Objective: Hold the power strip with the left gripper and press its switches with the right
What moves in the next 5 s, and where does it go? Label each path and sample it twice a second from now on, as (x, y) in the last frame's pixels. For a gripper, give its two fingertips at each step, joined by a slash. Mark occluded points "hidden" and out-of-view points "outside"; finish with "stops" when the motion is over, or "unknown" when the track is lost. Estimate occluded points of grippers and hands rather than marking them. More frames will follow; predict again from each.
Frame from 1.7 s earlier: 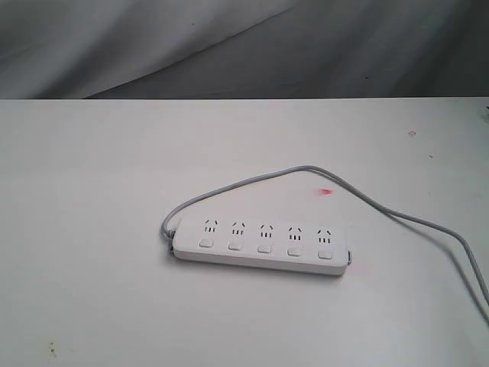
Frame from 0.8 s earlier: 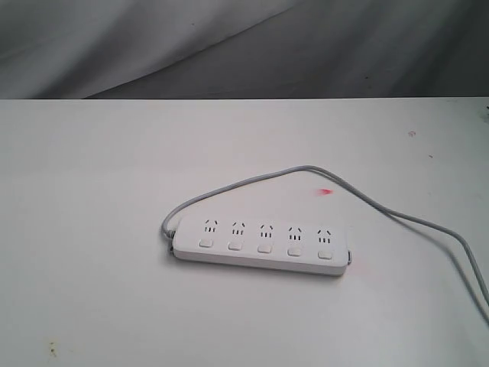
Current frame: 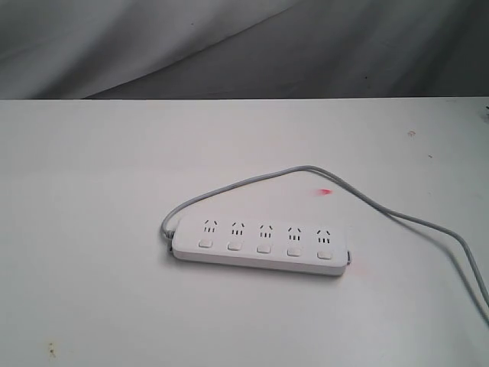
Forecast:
robot's left gripper: outside outside outside (19, 98)/(19, 98) (21, 127)/(21, 127) (25, 138)/(25, 139) (63, 203)/(57, 230) (137, 195)/(120, 241) (177, 202)/(168, 245) (188, 198)/(177, 240) (191, 186)/(181, 226)

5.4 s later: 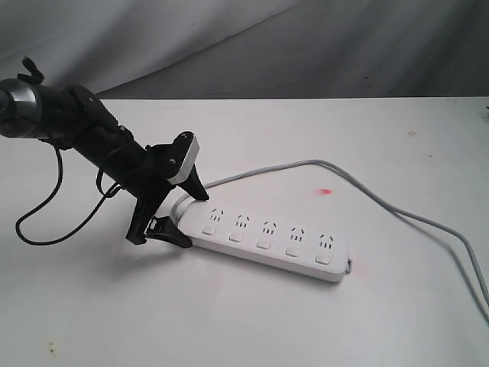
robot's right gripper: outside outside outside outside outside outside outside (418, 32)/(418, 32) (294, 131)/(295, 130) (245, 164)/(278, 124) (232, 201)/(256, 154)

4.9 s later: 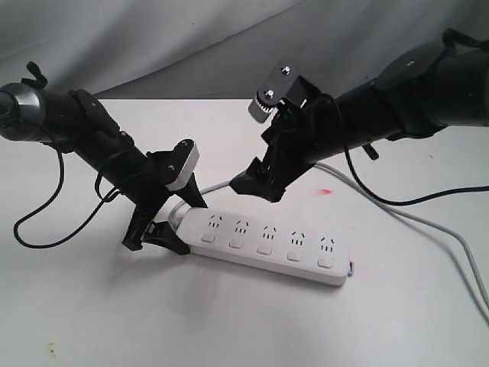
robot's right gripper: (237, 184)/(265, 139) (203, 223)/(224, 175) (205, 229)/(226, 181) (207, 231)/(227, 184) (209, 234)/(231, 189) (208, 236)/(232, 192) (214, 190)/(237, 142) (232, 220)/(254, 172) (233, 234)/(255, 189) (232, 240)/(255, 196) (234, 242)/(258, 200)

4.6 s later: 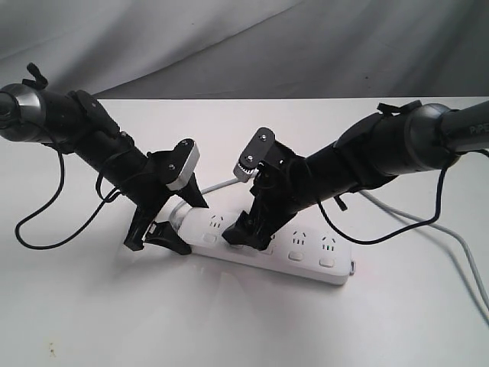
robot's right gripper: (232, 241)/(255, 198) (236, 243)/(261, 201) (240, 245)/(268, 205) (241, 244)/(266, 200) (242, 239)/(267, 194) (261, 198)/(286, 151) (265, 234)/(288, 188) (266, 246)/(288, 202) (268, 247)/(290, 202) (266, 240)/(289, 195) (295, 211)/(321, 166)

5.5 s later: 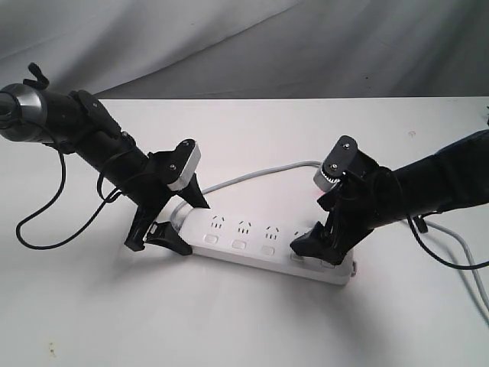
robot's right gripper: (297, 246)/(320, 203) (293, 255)/(316, 214) (295, 254)/(318, 215) (296, 256)/(321, 217) (298, 257)/(323, 219) (298, 254)/(324, 217) (304, 251)/(330, 215) (315, 206)/(341, 162) (325, 254)/(348, 212) (326, 258)/(353, 218) (327, 262)/(355, 224)

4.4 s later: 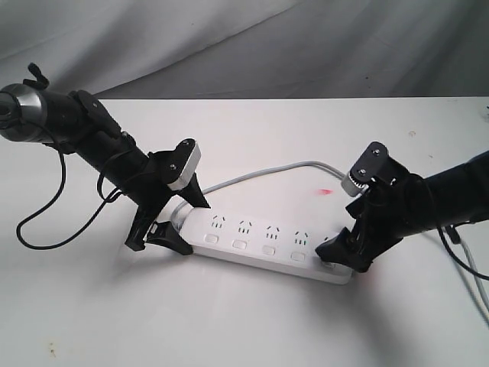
robot's right gripper: (326, 254)/(352, 213) (325, 260)/(353, 222) (328, 263)/(357, 226) (330, 262)/(362, 227) (340, 158)/(386, 114) (358, 125)/(418, 77) (411, 53)/(440, 34) outside outside stops

